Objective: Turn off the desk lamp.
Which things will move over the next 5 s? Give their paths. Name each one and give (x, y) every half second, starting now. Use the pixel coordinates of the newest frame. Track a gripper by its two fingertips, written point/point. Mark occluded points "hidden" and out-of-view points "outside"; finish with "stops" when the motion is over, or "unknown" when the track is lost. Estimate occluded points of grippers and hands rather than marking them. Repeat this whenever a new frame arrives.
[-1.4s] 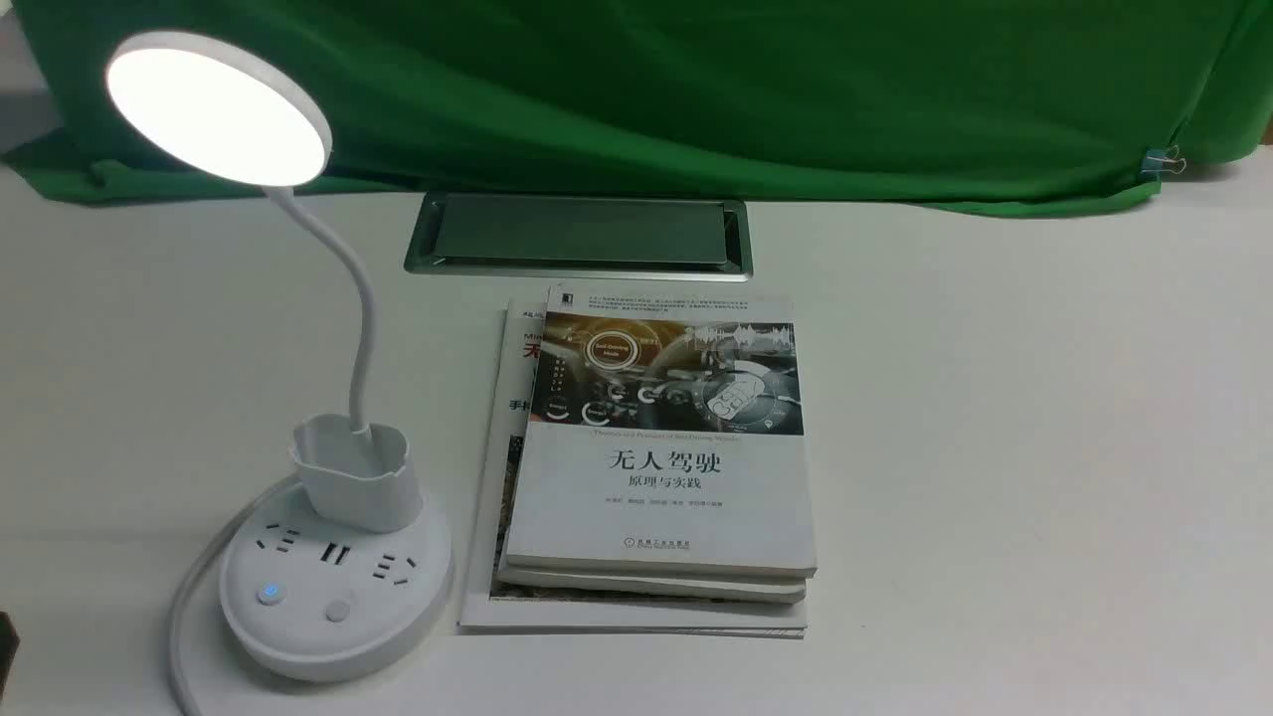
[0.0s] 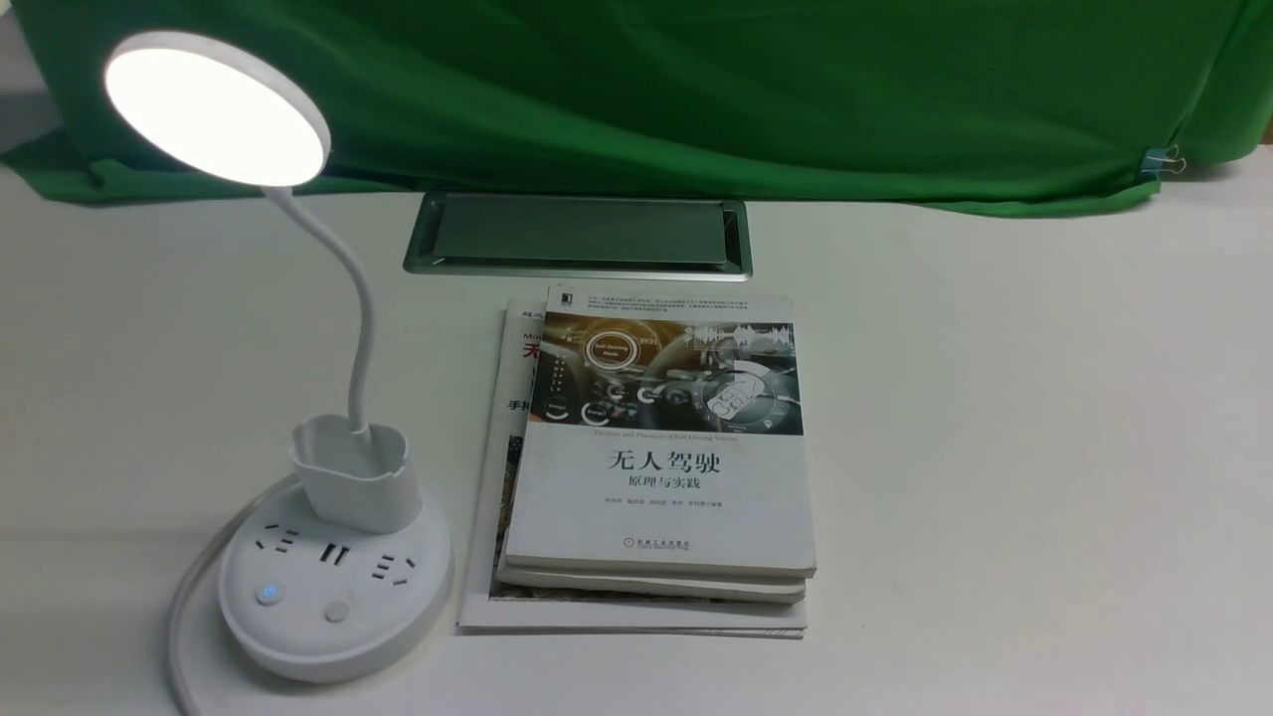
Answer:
robot's left gripper: outside outside (46, 435)/(51, 434) (281, 501)/(284, 501) (331, 581)/(335, 582) (365, 610)/(369, 611) (350, 565)/(353, 566) (353, 596)/(356, 597) (348, 554)/(351, 555) (285, 456)/(288, 457) outside

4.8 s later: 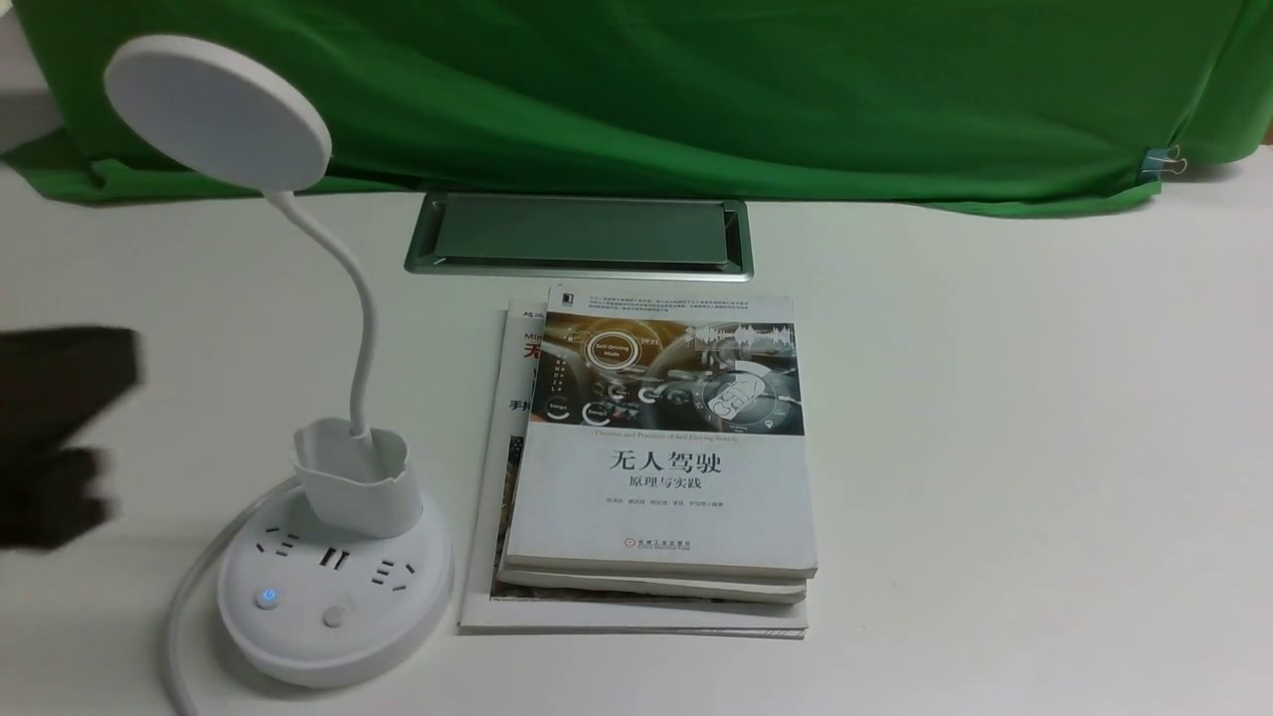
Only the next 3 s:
robot's left gripper: (115, 353)/(120, 354) outside outside outside stops

